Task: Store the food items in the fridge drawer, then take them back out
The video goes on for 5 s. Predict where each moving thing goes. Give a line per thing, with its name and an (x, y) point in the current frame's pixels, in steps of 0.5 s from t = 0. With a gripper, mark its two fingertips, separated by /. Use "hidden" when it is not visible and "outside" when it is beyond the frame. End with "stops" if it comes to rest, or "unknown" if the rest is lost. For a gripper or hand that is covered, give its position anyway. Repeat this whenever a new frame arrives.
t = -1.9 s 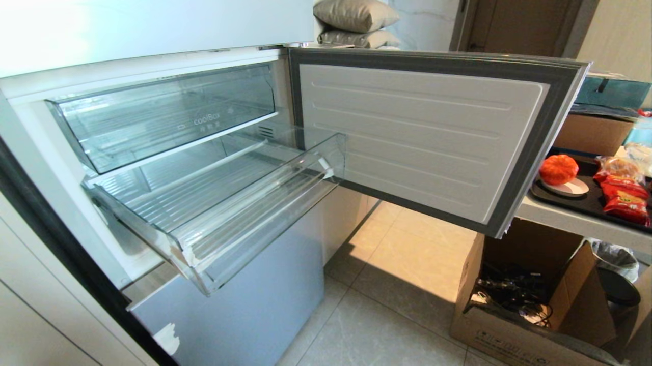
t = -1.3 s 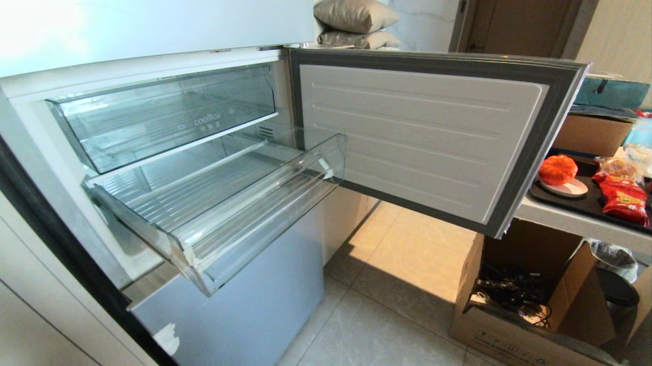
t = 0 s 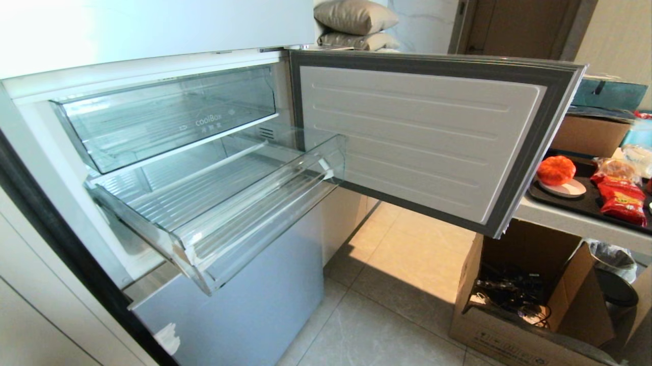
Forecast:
red apple: hidden hidden hidden hidden hidden hidden (549, 154) (494, 165) (475, 208) stops
clear plastic fridge drawer: (219, 196) (290, 192) (362, 187) (452, 196) (501, 201) stops
fridge door with grey seal: (424, 136) (491, 147) (558, 158) (624, 165) (644, 169) stops
robot's right gripper: outside outside outside outside outside (650, 219)/outside (524, 150)/(557, 148) (471, 160)/(498, 163) (458, 171)/(492, 174) (517, 138)/(544, 140) (634, 265)/(635, 265)

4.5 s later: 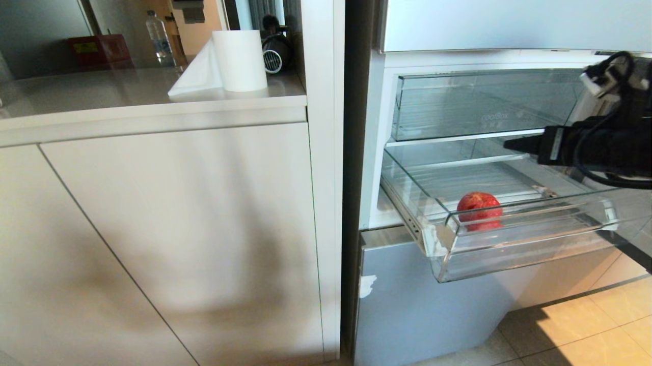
red apple: (479, 211) (474, 211) (474, 210) (474, 210) (474, 210) (386, 198) (309, 198) (282, 199) stops
clear plastic fridge drawer: (501, 201) (501, 201) (501, 201) (501, 201) (501, 201) (400, 190) (315, 189) (284, 190) stops
fridge door with grey seal: (644, 169) (644, 169) (644, 169) (644, 169) (644, 169) (592, 161) (514, 151) (485, 146) stops
robot's right gripper: (509, 140)/(536, 142) (629, 251)/(630, 251) outside outside outside outside outside outside outside outside outside

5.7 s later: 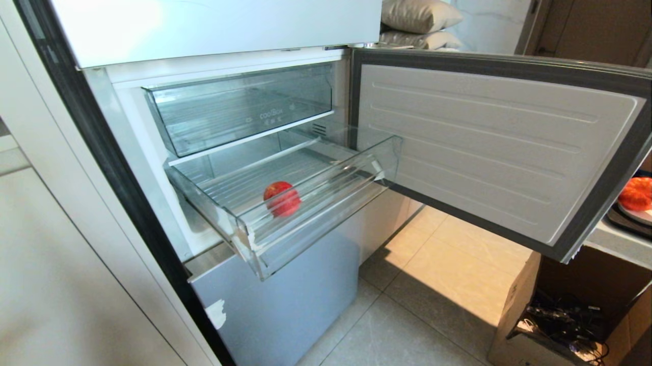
red apple: (282, 199) (282, 199) (282, 199) (282, 199) (282, 199) (282, 199) (282, 199) (282, 199) (282, 199) (282, 199) (313, 197)
small orange pumpkin: (638, 194) (638, 194) (638, 194) (638, 194) (640, 192) (642, 190) hidden hidden (642, 364) hidden hidden
clear plastic fridge drawer: (284, 190) (284, 190) (284, 190) (284, 190) (284, 190) (284, 190) (284, 190) (284, 190) (284, 190) (284, 190) (319, 189)
fridge door with grey seal: (485, 146) (485, 146) (485, 146) (485, 146) (485, 146) (485, 146) (485, 146) (485, 146) (485, 146) (485, 146) (517, 152)
robot's right gripper: outside (633, 178)/outside (624, 171)/outside (619, 176)/outside (616, 184)/outside (629, 175)/outside outside outside outside outside outside

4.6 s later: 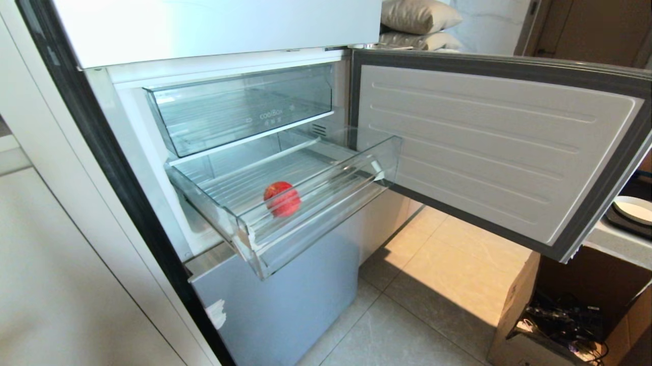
red apple: (282, 199) (320, 196) (406, 201) (460, 207) (473, 210) stops
small orange pumpkin: hidden hidden hidden hidden (646, 294) (608, 167) (542, 152) (519, 179) (517, 190) (517, 190) (512, 187)
clear plastic fridge drawer: (284, 190) (327, 188) (423, 194) (485, 199) (499, 201) stops
fridge door with grey seal: (485, 146) (525, 153) (598, 161) (637, 168) (643, 169) stops
robot's right gripper: outside outside outside outside (648, 290)/outside (580, 141)/(625, 139) (515, 145)/(550, 145) (495, 161)/(531, 162) (502, 150)/(546, 151) (573, 162)/(586, 162) (603, 248)/(604, 248)

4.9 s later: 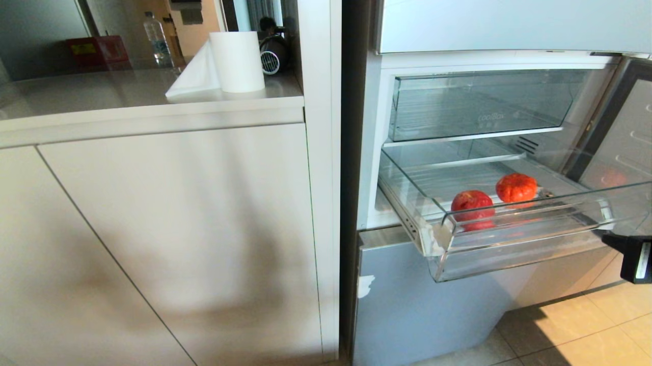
red apple: (473, 210) (459, 197) (445, 183) (432, 170) (427, 167) (427, 167) (425, 165) stops
small orange pumpkin: (517, 190) (500, 179) (484, 168) (468, 157) (463, 154) (463, 154) (460, 152) stops
clear plastic fridge drawer: (499, 201) (488, 190) (477, 180) (466, 169) (464, 166) stops
robot's right gripper: (606, 234)/(607, 234) (571, 251)/(572, 251) (512, 192)/(513, 192) (476, 188)/(476, 188) (483, 194)/(484, 194) (454, 191)/(455, 191) (442, 182)/(442, 183) (454, 191)/(455, 191) (563, 230)/(564, 230) outside outside

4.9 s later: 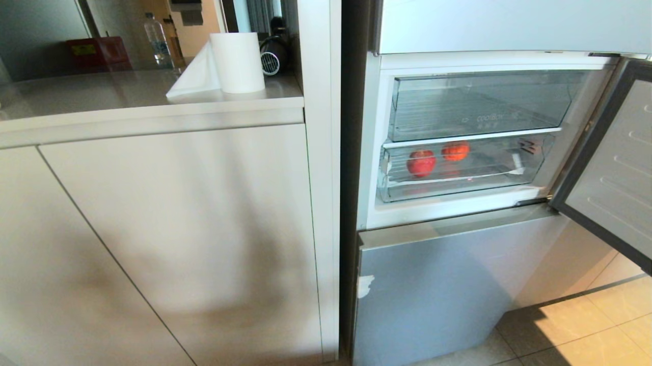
red apple: (422, 162) (402, 161) (329, 161) (272, 164) stops
small orange pumpkin: (455, 150) (435, 149) (361, 146) (303, 145) stops
clear plastic fridge drawer: (461, 162) (437, 160) (355, 158) (292, 160) stops
fridge door with grey seal: (643, 169) (632, 166) (577, 159) (523, 153) (517, 151) (517, 151) (517, 151) (517, 151) (517, 151) (518, 154) (519, 160)

